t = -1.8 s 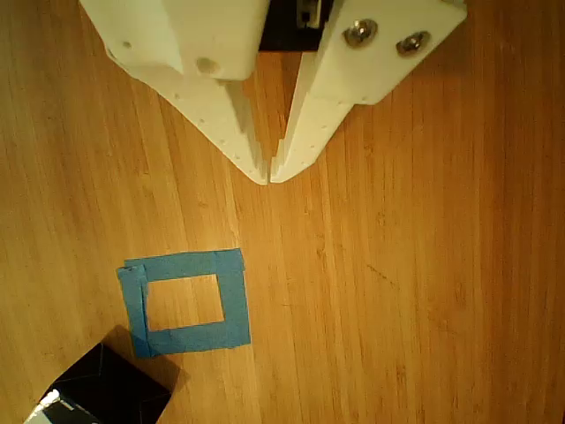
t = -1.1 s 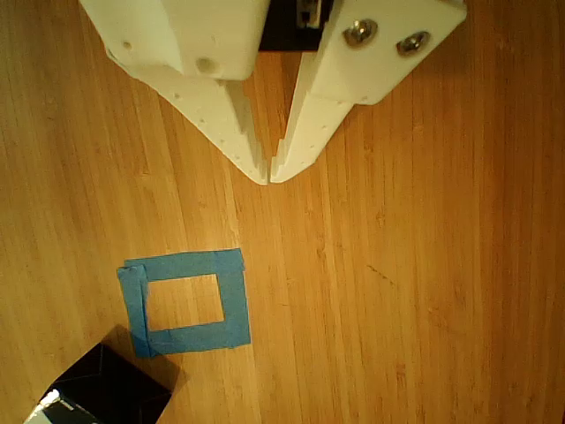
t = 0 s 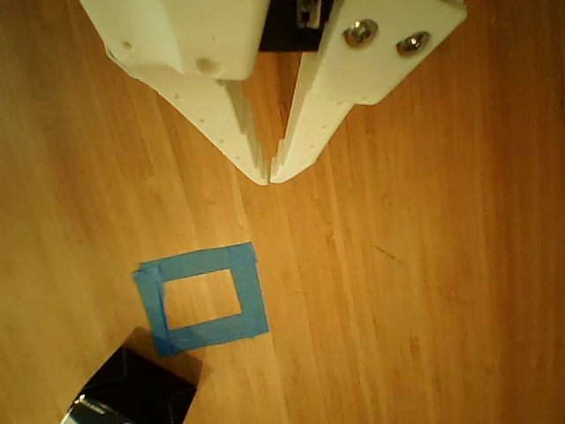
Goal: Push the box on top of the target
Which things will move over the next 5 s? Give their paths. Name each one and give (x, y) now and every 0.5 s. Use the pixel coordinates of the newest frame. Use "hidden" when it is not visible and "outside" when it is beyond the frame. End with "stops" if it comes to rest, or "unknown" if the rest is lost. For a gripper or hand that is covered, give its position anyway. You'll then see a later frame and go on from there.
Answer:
black and white cardboard box: (118, 417) (185, 418) (213, 396) (218, 355) (222, 277) (228, 213) (230, 163) (255, 122) (251, 107) (246, 93) (242, 87)

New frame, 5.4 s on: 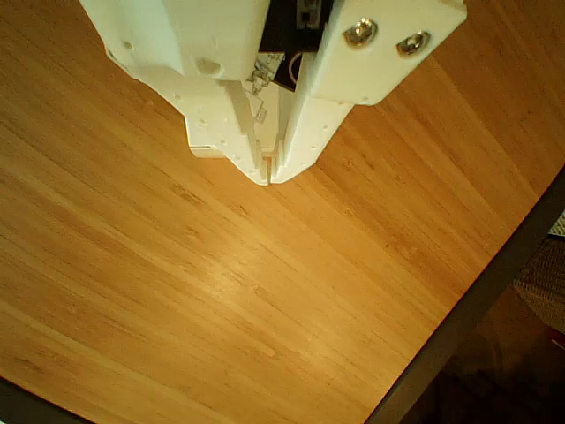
black and white cardboard box: (247, 92) (258, 84) (257, 84) (246, 87) (236, 90) (229, 93) (222, 95) (229, 90) (235, 83) (233, 86) (229, 88)

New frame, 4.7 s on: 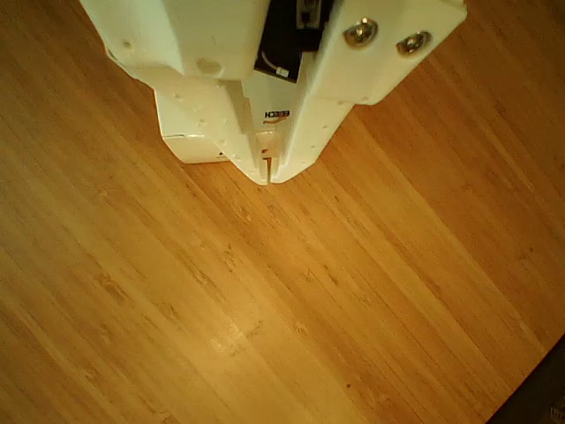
black and white cardboard box: (230, 86) (228, 89) (217, 94) (212, 94) (206, 98) (200, 103) (194, 108) (192, 106) (196, 89) (200, 72) (225, 67)

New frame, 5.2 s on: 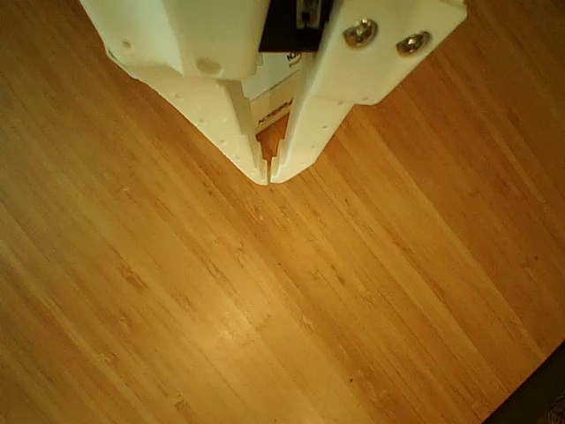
black and white cardboard box: (237, 65) (242, 78) (231, 87) (220, 97) (211, 105) (206, 110) (206, 117) (205, 124) (167, 170) (130, 216) (125, 220)

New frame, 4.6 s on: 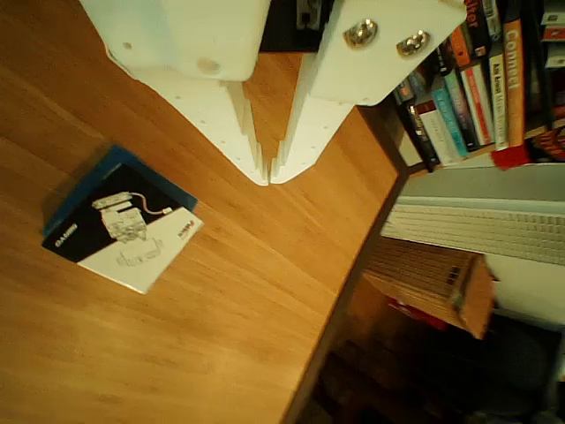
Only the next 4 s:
black and white cardboard box: (123, 225) (126, 219) (136, 222) (166, 248) (212, 293) (239, 330) (246, 337) (253, 344) (257, 349)

